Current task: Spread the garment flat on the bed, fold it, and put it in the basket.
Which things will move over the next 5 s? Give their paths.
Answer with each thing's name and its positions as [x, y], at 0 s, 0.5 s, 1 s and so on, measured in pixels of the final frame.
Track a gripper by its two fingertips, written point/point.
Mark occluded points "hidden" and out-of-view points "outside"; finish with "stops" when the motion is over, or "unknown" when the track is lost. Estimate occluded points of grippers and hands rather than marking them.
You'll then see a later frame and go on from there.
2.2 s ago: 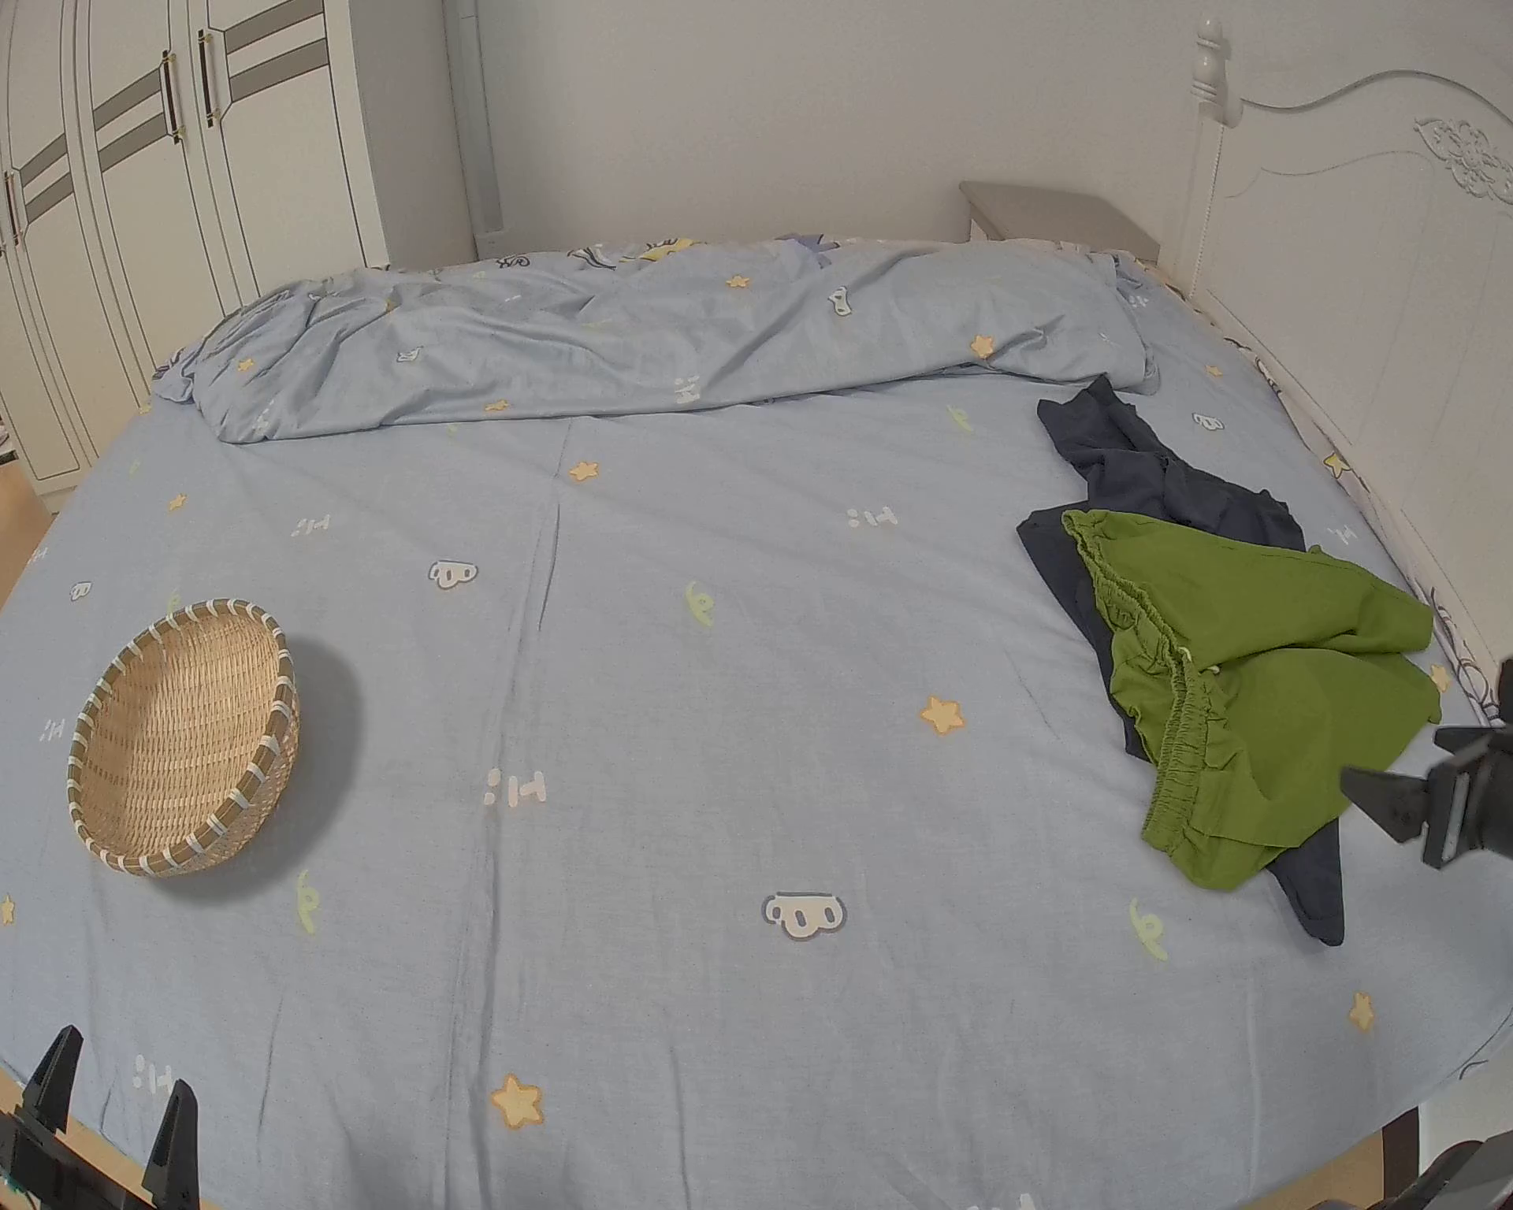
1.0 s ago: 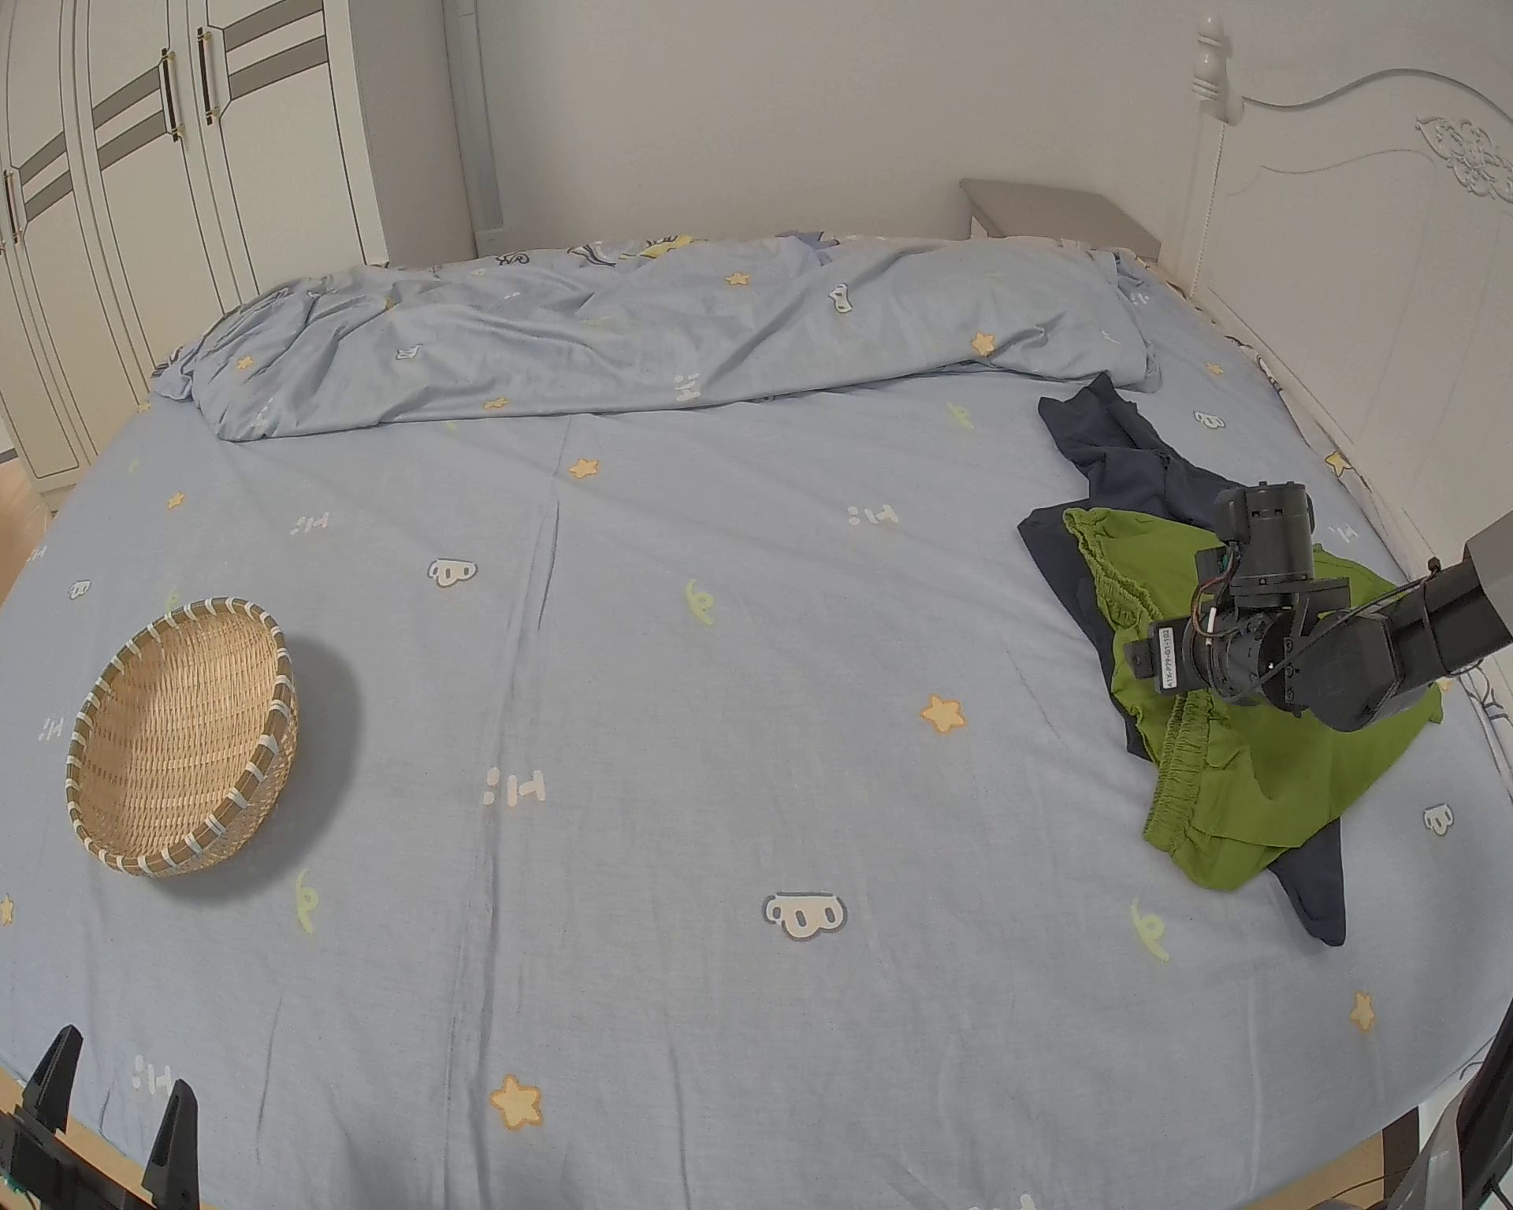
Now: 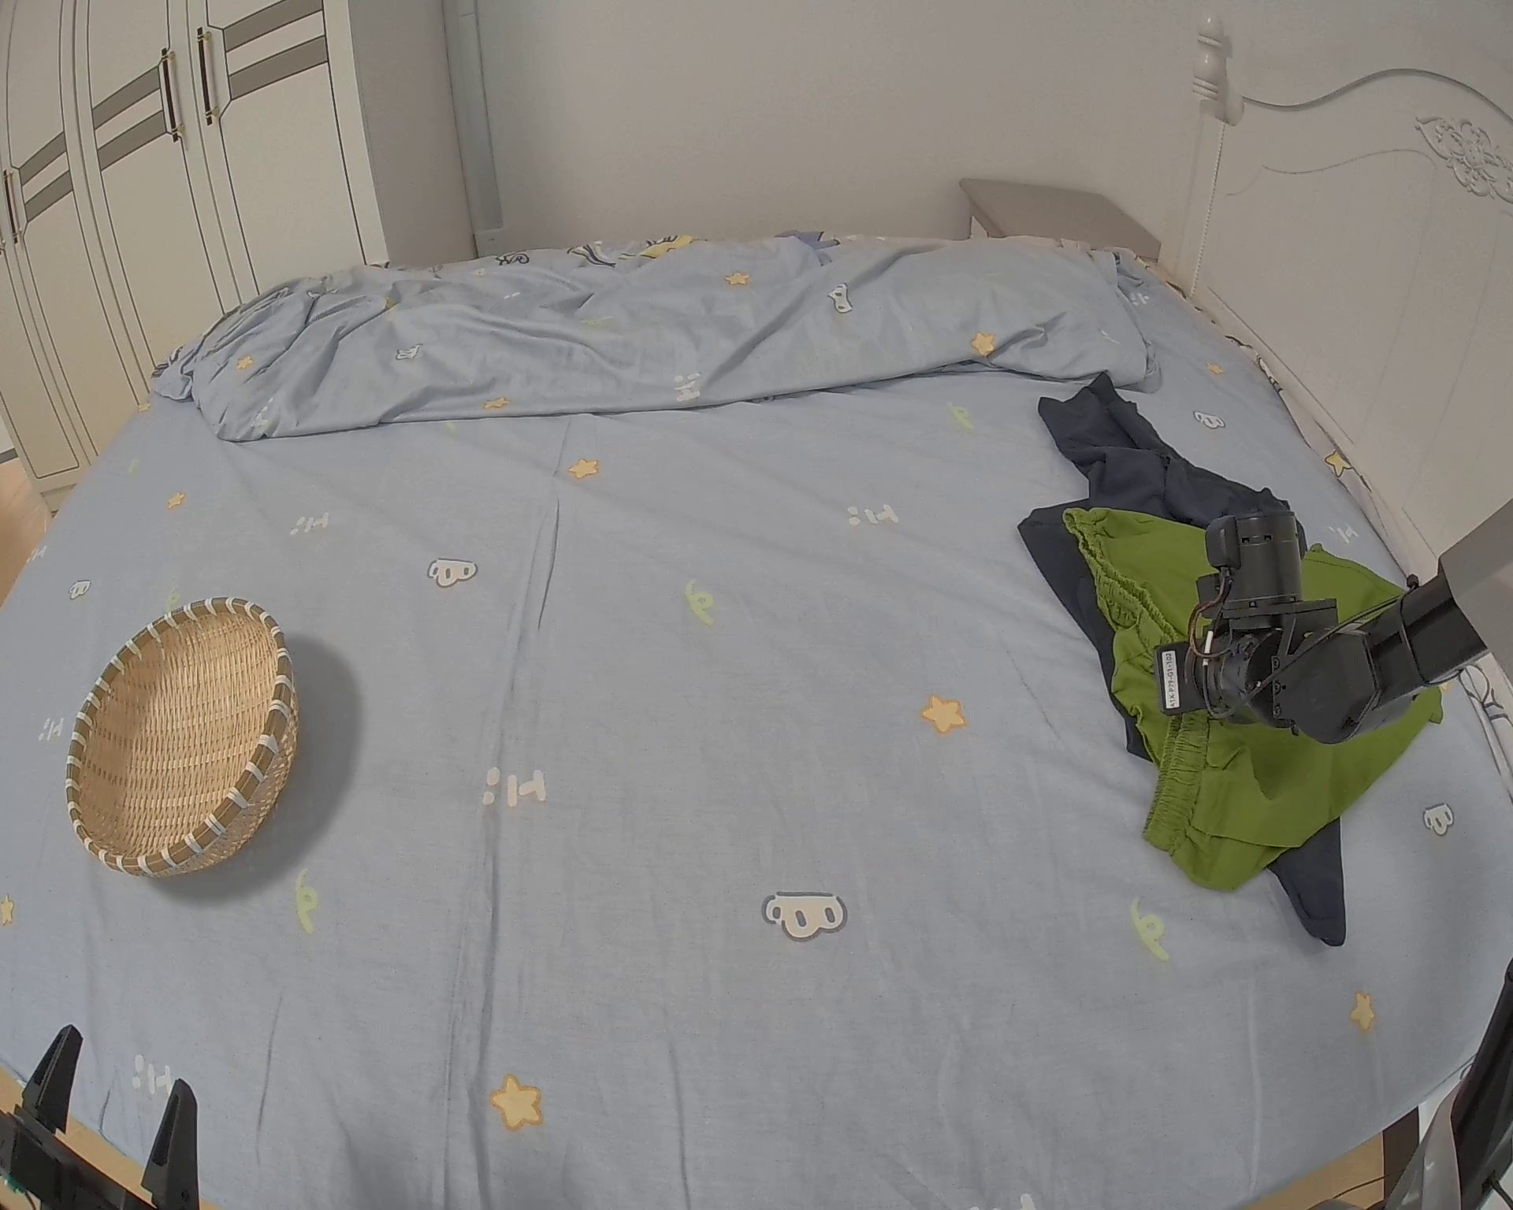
green shorts: [1248, 681] [1246, 676] [1182, 688] [1048, 724] [886, 788] [844, 840] [827, 863] stops
robot's left gripper: [79, 1025]/[187, 1082] [79, 1025]/[187, 1082] [79, 1025]/[188, 1082] [79, 1025]/[187, 1082] [79, 1025]/[187, 1082] [79, 1025]/[188, 1083] [65, 1014]/[169, 1070] [38, 876]/[94, 940] [343, 972]/[432, 1022] [424, 1104]/[517, 1163] [495, 1070]/[589, 1124]
robot's right gripper: [1165, 664]/[1222, 653] [1173, 648]/[1184, 646] [1091, 612]/[1105, 610] [830, 562]/[850, 562] [567, 642]/[589, 644] [514, 709]/[669, 699] [629, 643]/[800, 643] [900, 606]/[1046, 626] [1131, 673]/[1240, 696] [1169, 703]/[1271, 721] [1171, 705]/[1273, 723]

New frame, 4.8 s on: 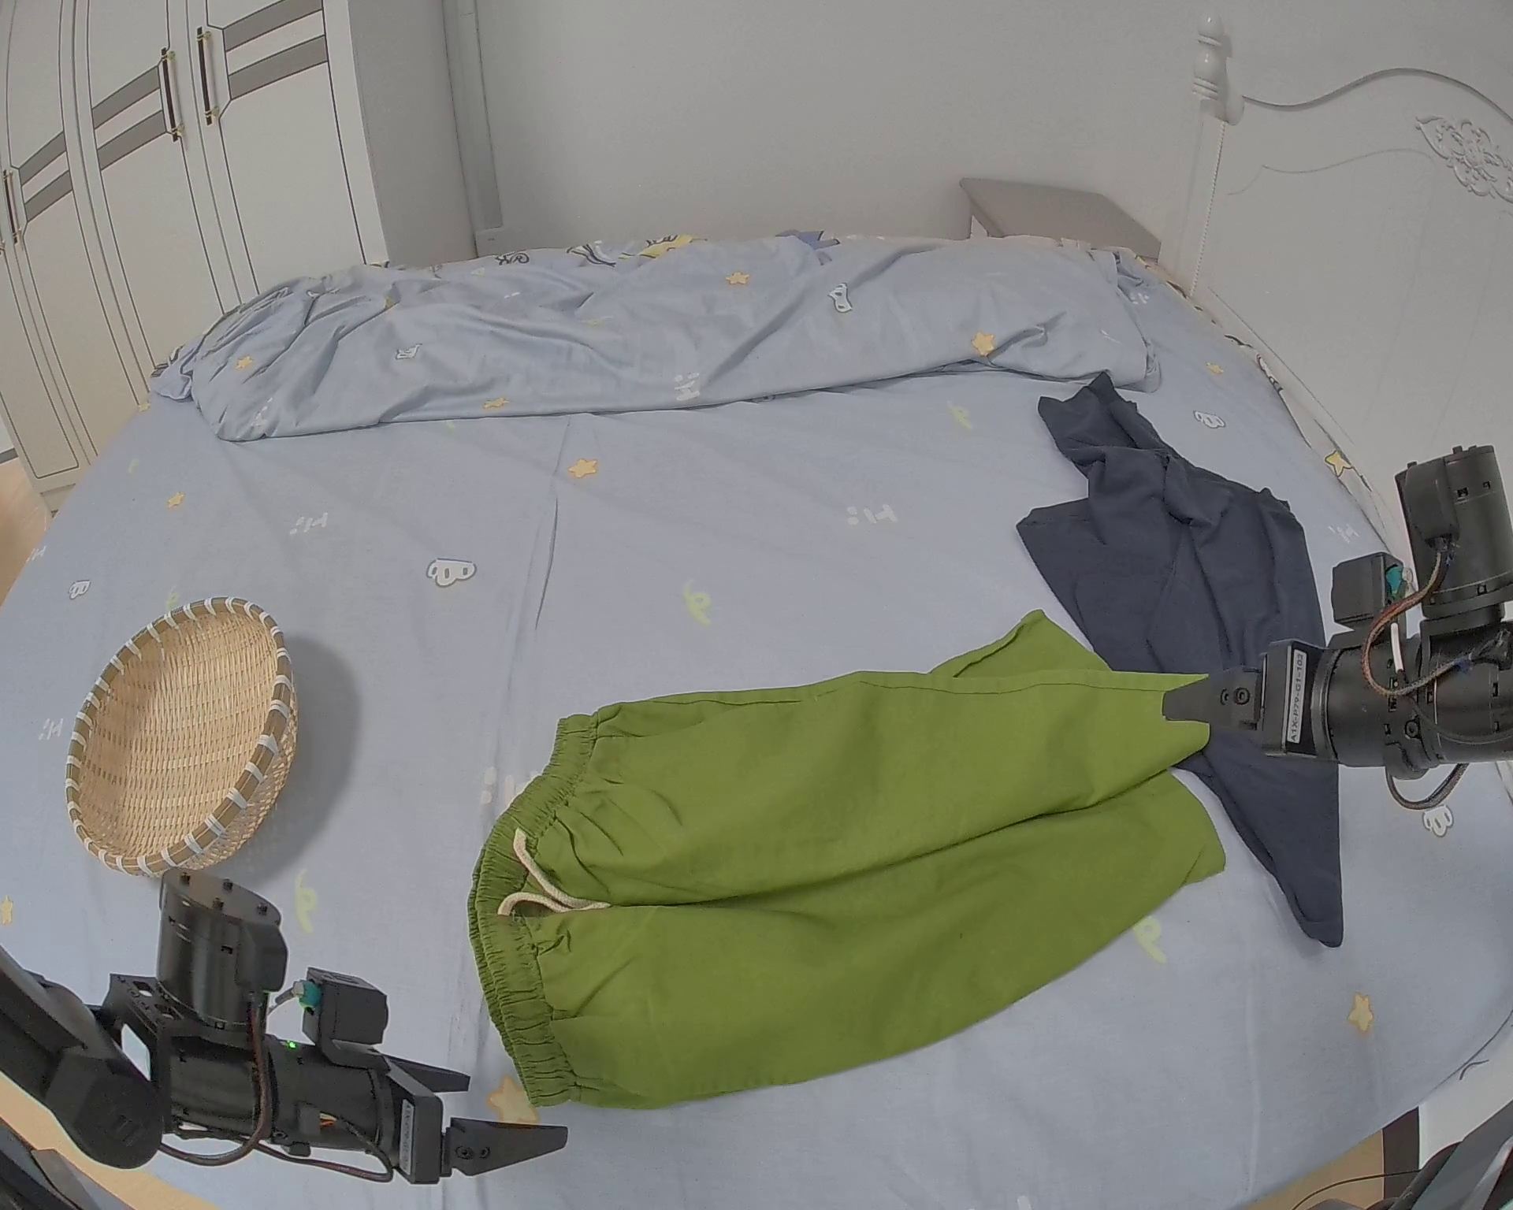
green shorts: [827, 863] [828, 864] [829, 865] [816, 870] [793, 880] [770, 889] [766, 891] [766, 893] [762, 897] [755, 915] [747, 937]
robot's left gripper: [466, 1077]/[559, 1133] [522, 1055]/[616, 1107] [571, 1080]/[581, 1085] [457, 1041]/[466, 1044] [408, 1062]/[417, 1064] [412, 1072]/[420, 1074] [414, 1073]/[422, 1075] [413, 1071]/[422, 1073] [395, 1056]/[403, 1057] [345, 1031]/[352, 1032] [321, 1055]/[330, 1057]
robot's right gripper: [1169, 704]/[1272, 722] [1171, 708]/[1274, 726] [1171, 709]/[1273, 727] [1159, 742]/[1252, 762] [1159, 885]/[1237, 903] [1101, 939]/[1170, 952] [1084, 933]/[1146, 945] [1121, 947]/[1138, 951] [1141, 950]/[1146, 952] [1135, 1024]/[1143, 1022] [1134, 1070]/[1141, 1067]

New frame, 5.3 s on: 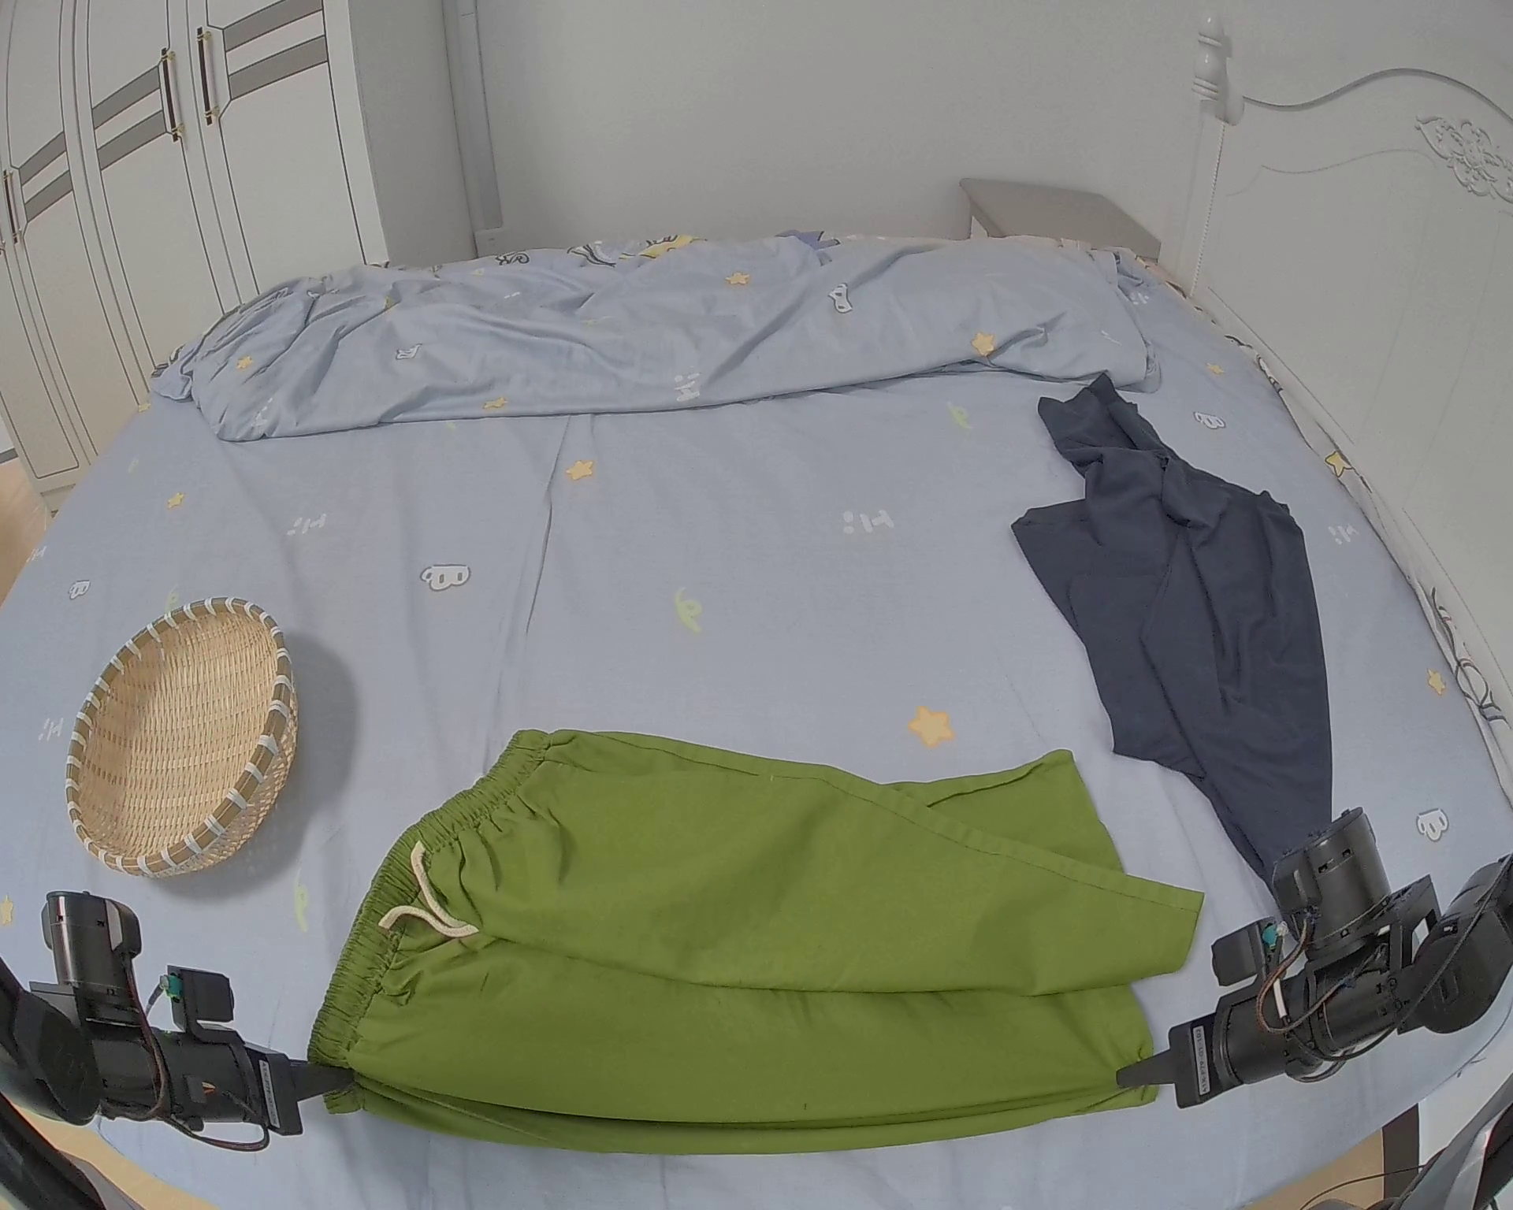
robot's left gripper: [326, 1066]/[334, 1068] [299, 1058]/[381, 1083] [281, 973]/[350, 964] [295, 694]/[363, 650] [469, 652]/[548, 613] [511, 726]/[591, 697] [536, 743]/[575, 730] [523, 721]/[532, 719] [501, 702]/[510, 700] stops
robot's right gripper: [1140, 1073]/[1147, 1071] [1090, 1101]/[1177, 1068] [1106, 1032]/[1197, 998] [1143, 857]/[1240, 837] [1161, 789]/[1257, 780] [1159, 792]/[1255, 783] [1160, 800]/[1257, 791] [1171, 788]/[1266, 784] [1175, 812]/[1252, 833] [1111, 876]/[1189, 886] [1099, 873]/[1177, 878]

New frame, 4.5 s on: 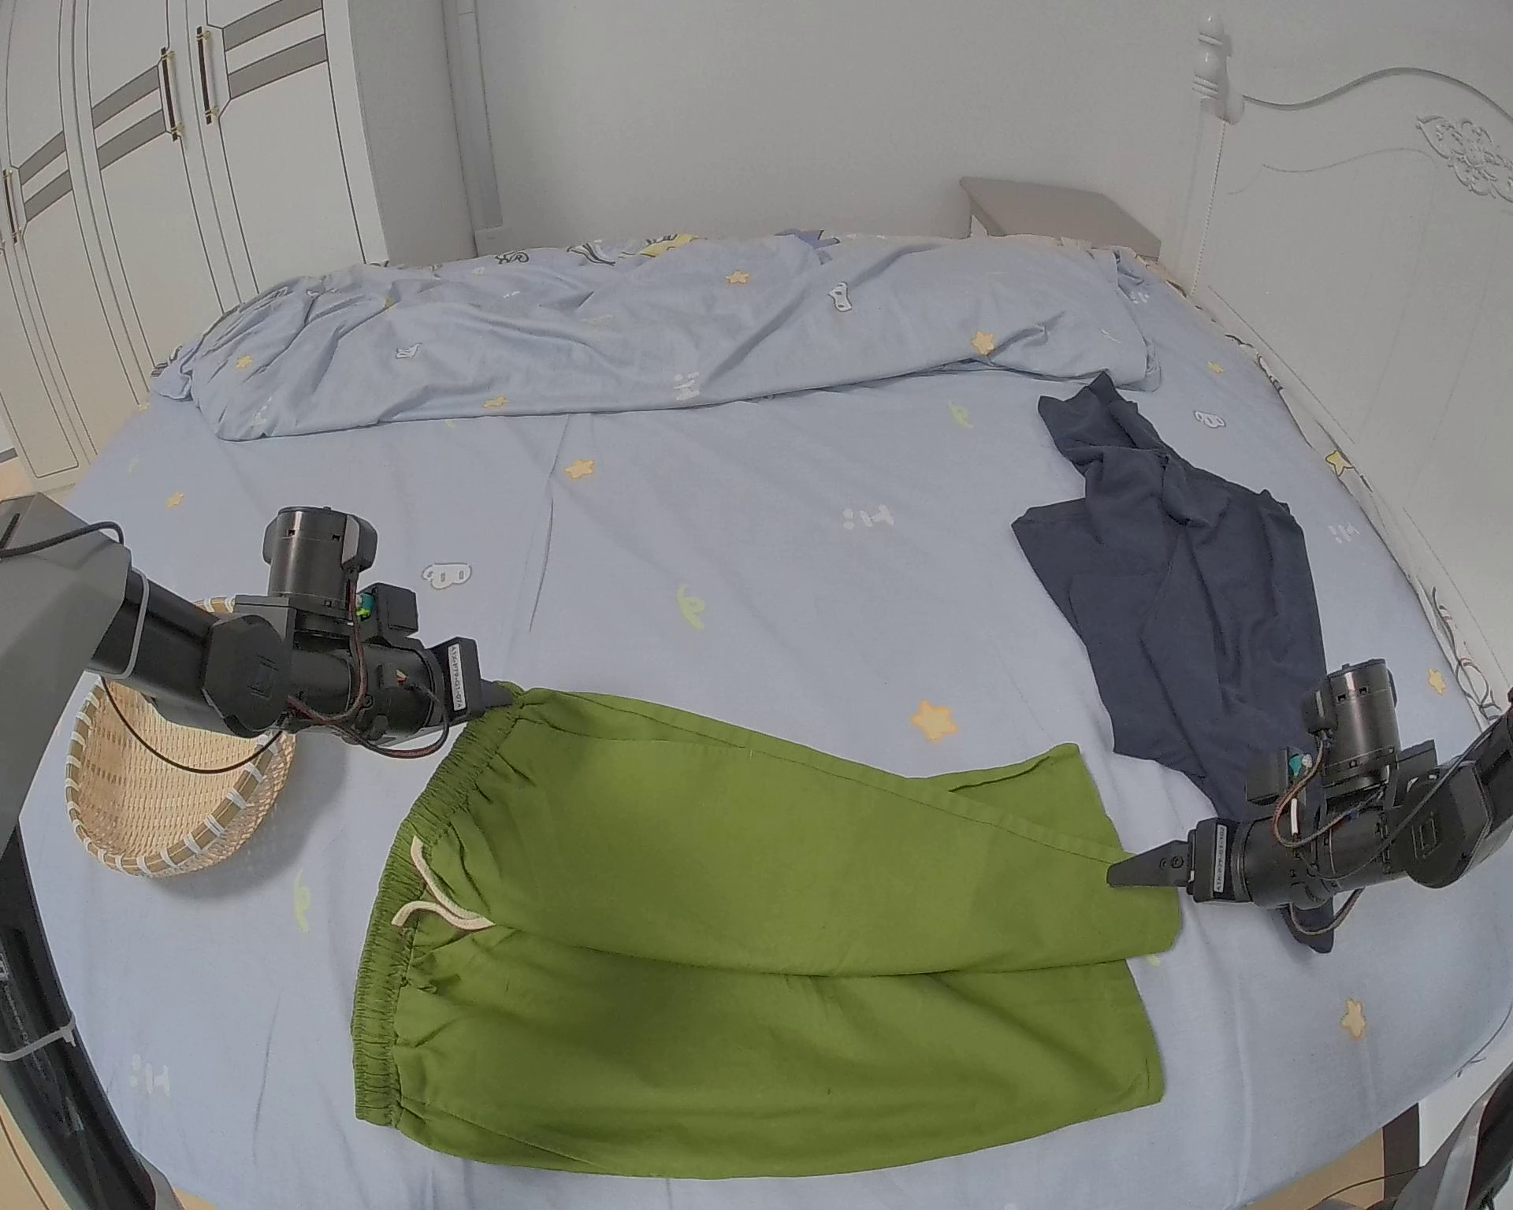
green shorts: [745, 945] [745, 945] [745, 945] [745, 945] [742, 931] [747, 877] [743, 841] [737, 822] [729, 830] [725, 844] [730, 856]
robot's left gripper: [497, 698]/[506, 695] [496, 695]/[505, 693] [497, 696]/[505, 693] [495, 696]/[504, 693] [455, 669]/[463, 666] [415, 630]/[423, 627] [374, 583]/[382, 579] [360, 586]/[368, 582] [338, 587]/[346, 584] [329, 608]/[376, 594] [312, 592]/[392, 557]
robot's right gripper: [1111, 876]/[1189, 886] [1099, 873]/[1177, 878] [1112, 879]/[1166, 883] [1142, 878]/[1147, 878] [1149, 791]/[1154, 792] [1116, 591]/[1121, 592] [1036, 483]/[1042, 483] [993, 453]/[999, 453] [972, 523]/[978, 523] [958, 546]/[992, 545] [930, 530]/[1030, 533]

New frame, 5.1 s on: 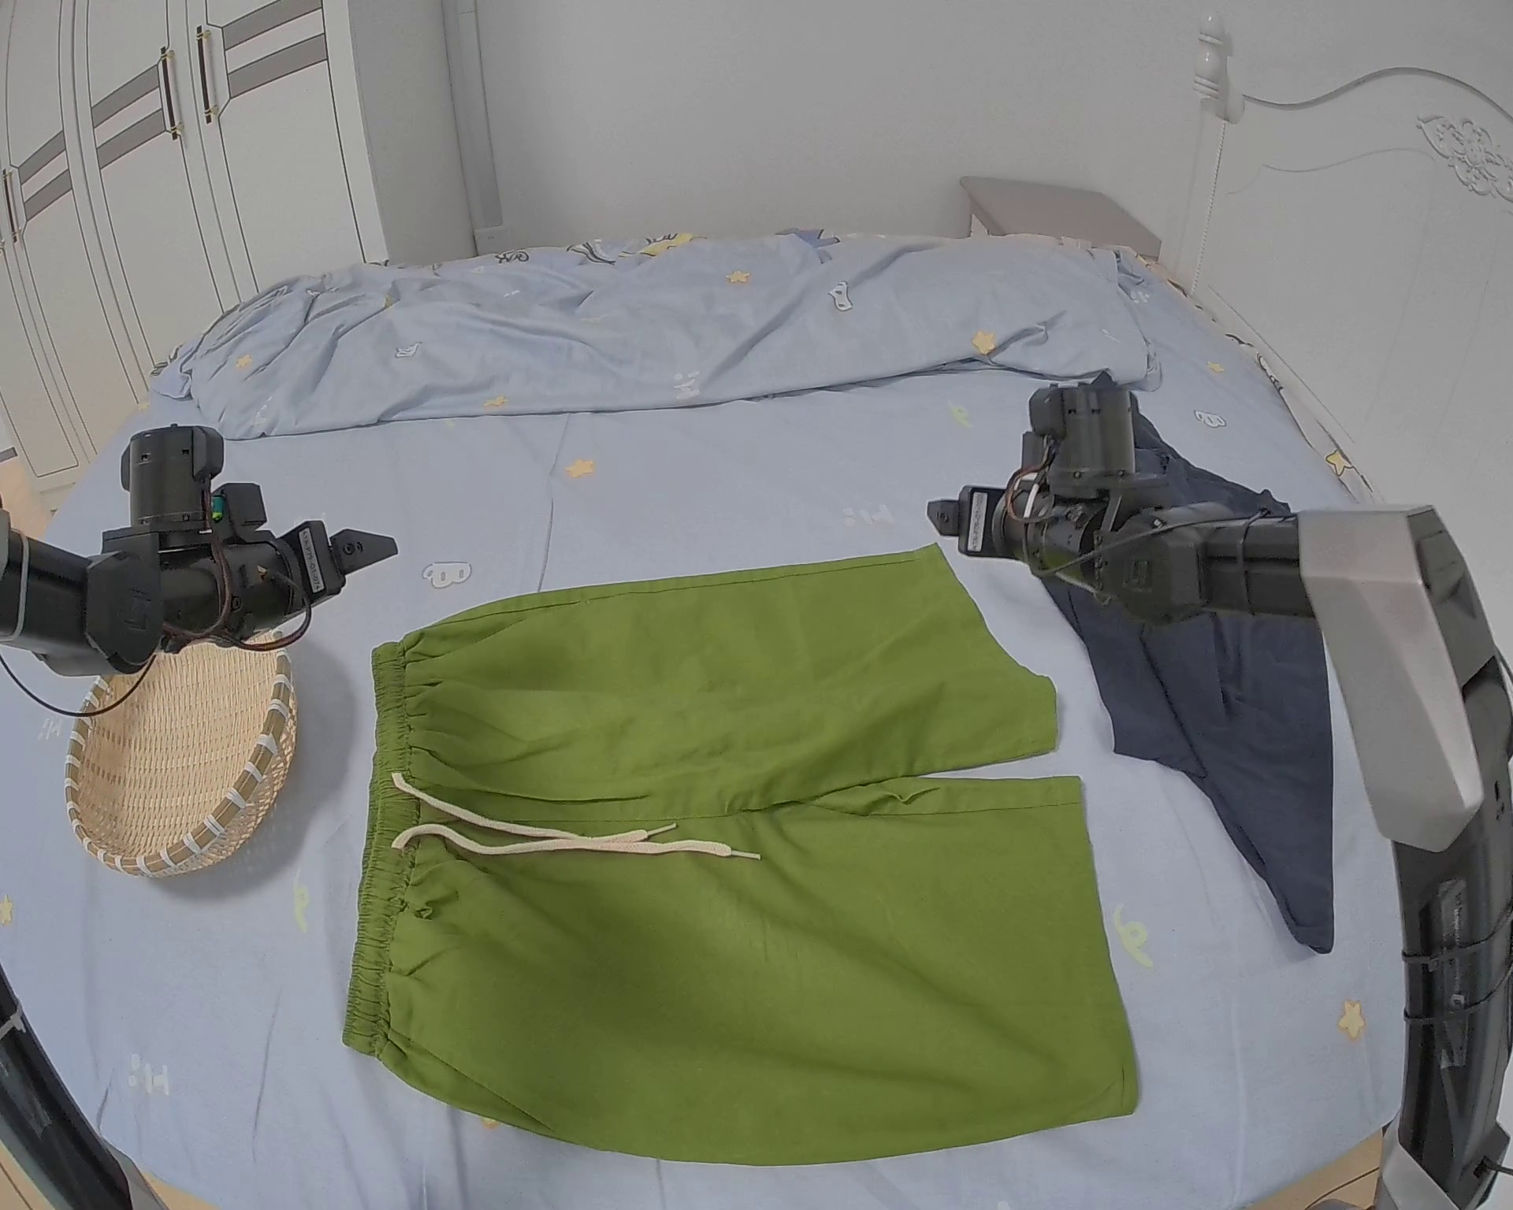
robot's left gripper: [310, 588]/[391, 549] [291, 718]/[370, 675] [328, 1010]/[397, 981] [370, 1082]/[431, 1057] [364, 1053]/[424, 1025] [365, 1028]/[423, 1002] [379, 1026]/[410, 1012] [369, 1053]/[376, 1052] [339, 1059]/[345, 1058] stops
robot's right gripper: [938, 505]/[1040, 513] [1009, 567]/[1116, 587] [1100, 797]/[1204, 807] [1129, 828]/[1230, 835] [1130, 829]/[1231, 837] [1129, 818]/[1230, 829] [1131, 818]/[1232, 829] [1131, 844]/[1231, 850] [1091, 1012]/[1177, 999] [1056, 1074]/[1135, 1059] [1025, 1112]/[1096, 1100]

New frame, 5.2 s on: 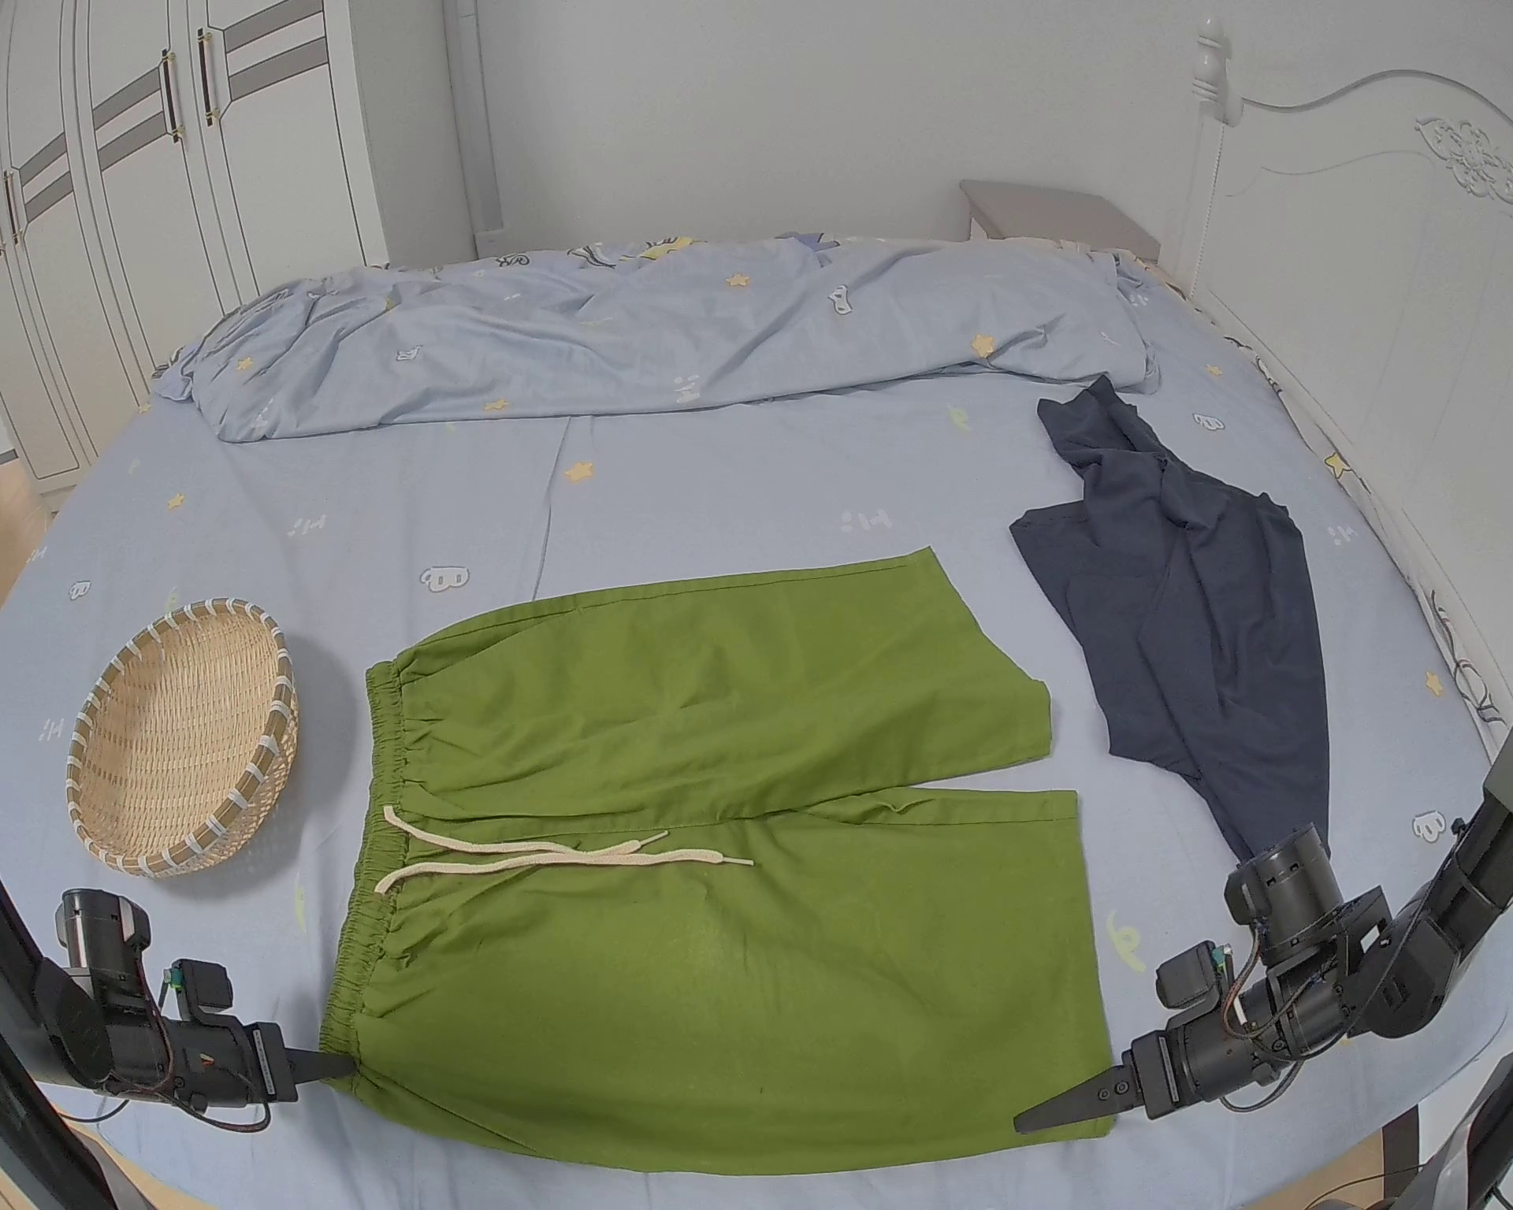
green shorts: [719, 867] [719, 869] [725, 876] [730, 859] [728, 804] [716, 721] [713, 702] [709, 683] [708, 677] [707, 671] [709, 685]
robot's left gripper: [346, 1067]/[352, 1066] [346, 1069]/[353, 1068] [338, 1066]/[345, 1065] [328, 1048]/[334, 1047] [311, 925]/[316, 922] [292, 731]/[298, 725] [324, 693]/[330, 688] [320, 685]/[326, 679] [332, 678]/[337, 672] [327, 673]/[333, 668] [339, 677]/[345, 672]
robot's right gripper: [1019, 1123]/[1082, 1111] [1043, 1122]/[1076, 1116] [1095, 1138]/[1100, 1135] [1099, 1119]/[1104, 1116] [1107, 937]/[1112, 935] [1055, 633]/[1063, 633] [1006, 536]/[1014, 537] [995, 507]/[1003, 507] [991, 498]/[1000, 498] [968, 481]/[976, 482] [963, 521]/[971, 521]

